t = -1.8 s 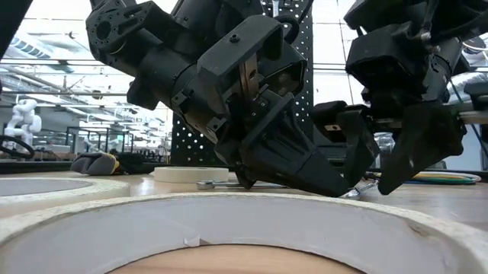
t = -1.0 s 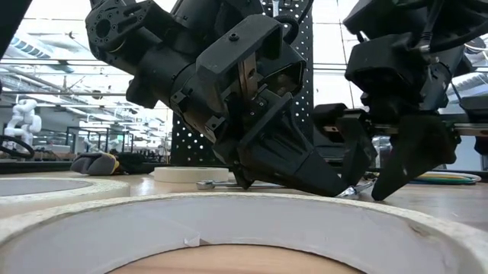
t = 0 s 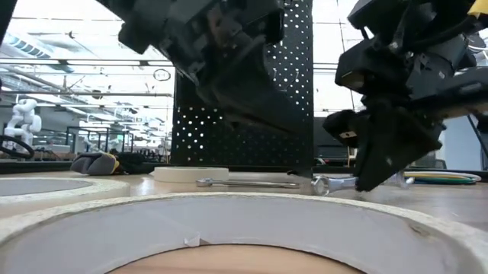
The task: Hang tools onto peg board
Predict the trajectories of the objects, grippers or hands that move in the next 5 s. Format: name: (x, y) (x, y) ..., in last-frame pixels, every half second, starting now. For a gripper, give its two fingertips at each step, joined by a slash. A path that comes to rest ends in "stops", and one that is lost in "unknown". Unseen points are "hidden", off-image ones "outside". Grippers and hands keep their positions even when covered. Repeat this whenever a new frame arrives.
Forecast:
silver combination wrench: (363, 183) (333, 75) hidden hidden hidden hidden hidden hidden hidden hidden hidden
robot's left gripper: (301, 118)/(302, 113) (190, 100)/(188, 101) outside outside outside outside outside outside outside outside outside
robot's right gripper: (359, 191)/(359, 191) (331, 84)/(331, 84) outside outside outside outside outside outside outside outside outside

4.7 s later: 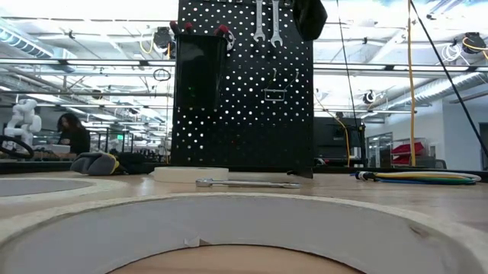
robot's right gripper: outside outside outside (286, 5)/(286, 6) (287, 4)/(287, 5) (287, 2)/(287, 3) (283, 0)/(283, 1) (282, 2)/(282, 3) outside outside outside

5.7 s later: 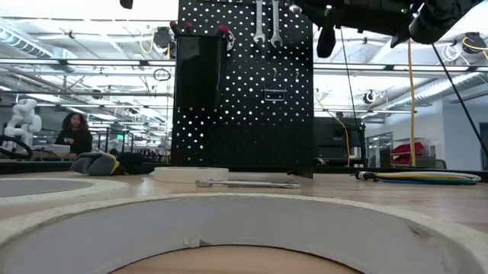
silver combination wrench: (295, 3) (294, 6) (293, 16) (293, 20) stops
robot's left gripper: outside outside outside outside outside outside (172, 116)/(163, 112) (204, 158)/(204, 158) (205, 161)/(205, 161) (203, 163)/(203, 163) (200, 180)/(200, 180)
robot's right gripper: outside (289, 11)/(289, 12) (288, 24)/(288, 31) (292, 26)/(292, 42) (307, 20)/(305, 39) outside/(313, 30) (294, 69)/(286, 101) (272, 108)/(276, 128) (255, 107)/(262, 119) (251, 133)/(259, 141) (239, 180)/(248, 176)

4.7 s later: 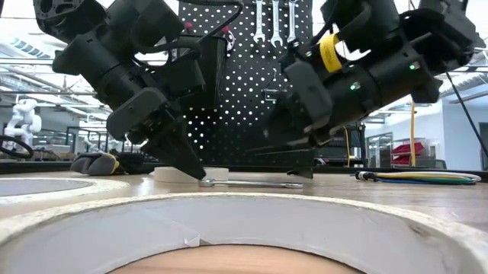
silver combination wrench: (251, 183) (255, 183) (263, 184) (271, 186) stops
robot's left gripper: (201, 171)/(201, 171) (198, 182)/(198, 182) (197, 198)/(197, 198) (184, 208)/(184, 208) (188, 180)/(188, 180) (220, 150)/(220, 150) (218, 158)/(218, 158) (214, 173)/(214, 173) (206, 195)/(206, 195) (203, 199)/(203, 199) (193, 202)/(193, 202)
robot's right gripper: (241, 145)/(249, 149) (243, 188)/(250, 183) (260, 205)/(264, 202) (271, 212)/(272, 209) (272, 212)/(272, 211) (267, 209)/(267, 208) (264, 209)/(265, 206) (258, 206)/(261, 202) (260, 208)/(264, 204) (272, 216)/(275, 211) (272, 216)/(275, 211)

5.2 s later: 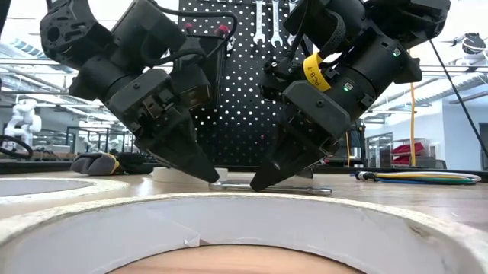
silver combination wrench: (271, 188) (274, 189) (270, 189) (260, 188) (258, 188) (257, 188) (257, 189) (267, 191) (275, 192) (272, 191) (268, 191)
robot's left gripper: (193, 202)/(193, 202) (192, 210)/(192, 210) (187, 209)/(187, 209) (181, 208)/(181, 208) (189, 174)/(189, 174) (181, 181)/(181, 181) (178, 201)/(178, 201) (196, 191)/(196, 191) (226, 141)/(226, 140) (213, 164)/(212, 164) (198, 189)/(197, 189)
robot's right gripper: (272, 216)/(275, 211) (279, 220)/(282, 215) (280, 221)/(282, 216) (281, 221)/(283, 216) (280, 220)/(282, 215) (280, 220)/(282, 215) (277, 207)/(275, 203) (317, 223)/(310, 213) (315, 222)/(314, 221) (309, 219)/(308, 217) (297, 214)/(296, 212)

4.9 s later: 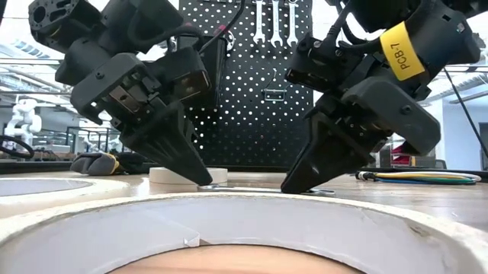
silver combination wrench: (266, 190) (273, 191) (275, 191) (274, 191) (273, 190) (258, 186) (258, 181) (275, 155) (275, 30) hidden hidden
robot's left gripper: (203, 179)/(202, 179) (199, 210)/(199, 210) (194, 214)/(194, 214) (203, 198)/(203, 198) (207, 194)/(207, 194) (204, 164)/(204, 164) (188, 160)/(185, 159) (182, 121)/(180, 119) (178, 29)/(177, 24) outside outside
robot's right gripper: (300, 215)/(299, 214) (276, 153)/(275, 152) (368, 157)/(360, 163) (337, 195)/(329, 188) (323, 183)/(317, 175) (318, 218)/(316, 213) (316, 220)/(316, 219) (321, 186)/(321, 186) (302, 44)/(301, 45) outside outside

